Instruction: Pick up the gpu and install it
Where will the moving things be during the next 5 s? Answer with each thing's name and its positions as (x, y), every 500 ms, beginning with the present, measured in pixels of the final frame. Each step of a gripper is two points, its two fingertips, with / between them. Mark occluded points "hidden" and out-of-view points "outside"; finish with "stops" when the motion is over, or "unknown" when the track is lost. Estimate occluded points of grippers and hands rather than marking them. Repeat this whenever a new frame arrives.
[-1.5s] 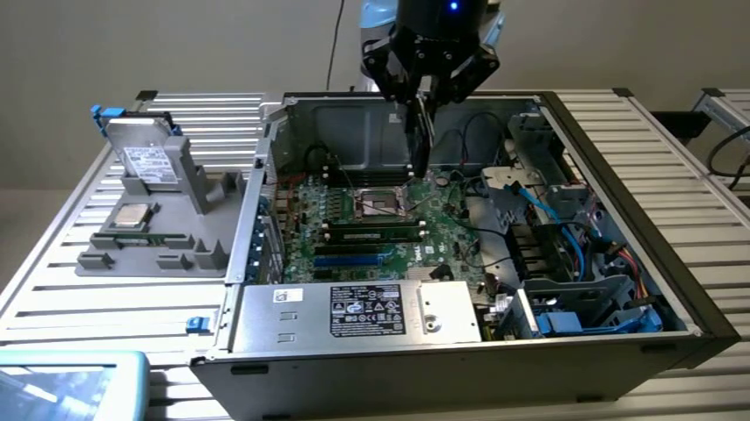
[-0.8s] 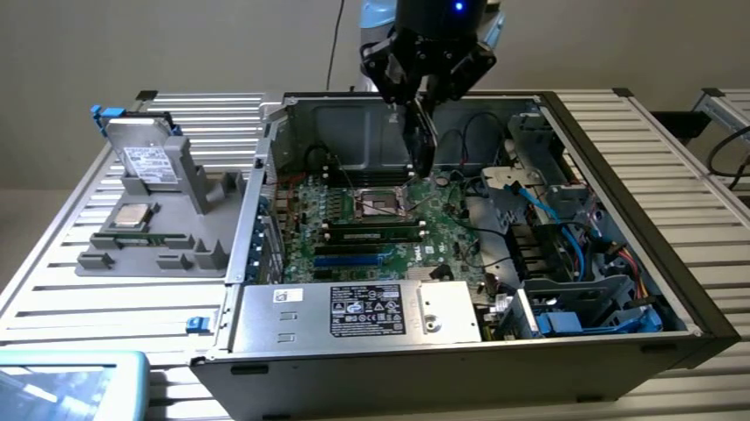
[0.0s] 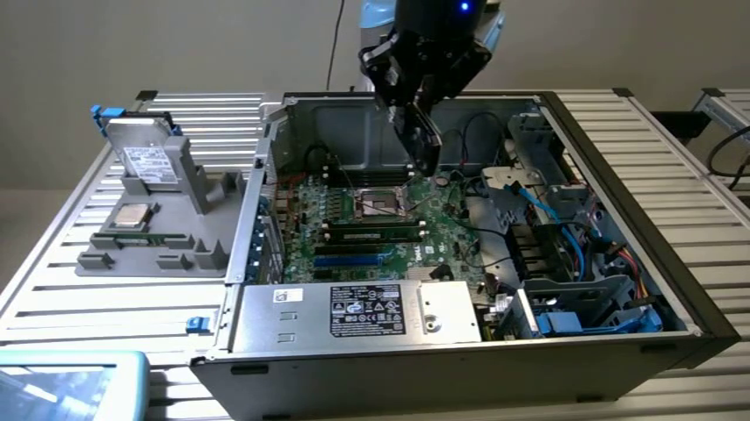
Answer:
graphics card: (411, 129) (409, 129) (406, 129) (403, 129) (401, 129) (398, 130) (397, 131) (395, 132) (394, 134) stops
gripper: (415, 122)/(400, 125) (413, 123)/(399, 126) (411, 123)/(398, 127) (409, 124)/(397, 129) (407, 125)/(396, 131) (406, 126)/(395, 133) (404, 128)/(394, 135) (403, 130)/(395, 137) (403, 132)/(395, 140) stops

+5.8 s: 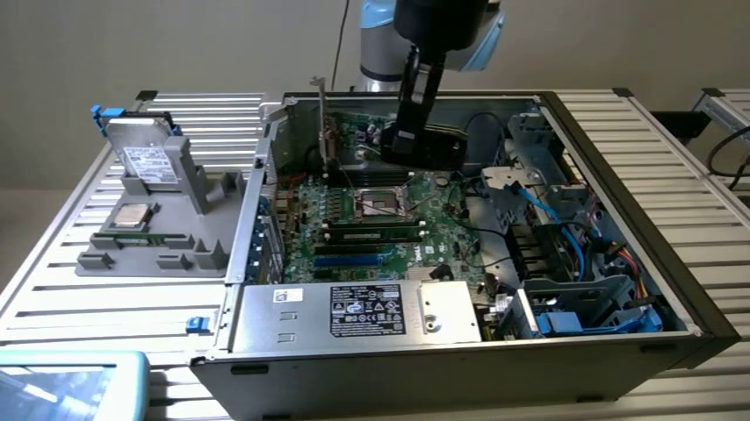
graphics card: (394, 143) (396, 145) (398, 148) (400, 151) (398, 152) (390, 157) (380, 162) (368, 167) (366, 175) (365, 184) (365, 194)
gripper: (404, 138)/(402, 148) (410, 140)/(409, 150) (410, 142)/(410, 152) (409, 144)/(411, 154) (407, 145)/(409, 155) (399, 150)/(401, 160) (389, 156)/(390, 166) (378, 162)/(379, 172) (376, 169)/(377, 180) (376, 178)/(377, 188) (376, 189)/(376, 200)

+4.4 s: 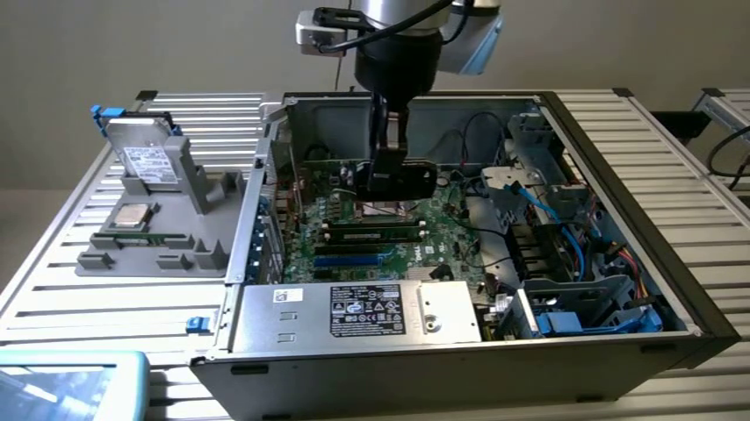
graphics card: (366, 182) (365, 192) (363, 201) (360, 210) (358, 218) (355, 222) (352, 226) (350, 230) (348, 233) (345, 237) (343, 238)
gripper: (376, 176)/(377, 186) (376, 187)/(377, 198) (375, 198)/(376, 209) (373, 205)/(373, 216) (371, 212)/(371, 223) (368, 217)/(368, 229) (365, 222)/(366, 233) (364, 225)/(365, 237) (362, 228)/(362, 239) (359, 232)/(359, 243) (356, 232)/(356, 243)

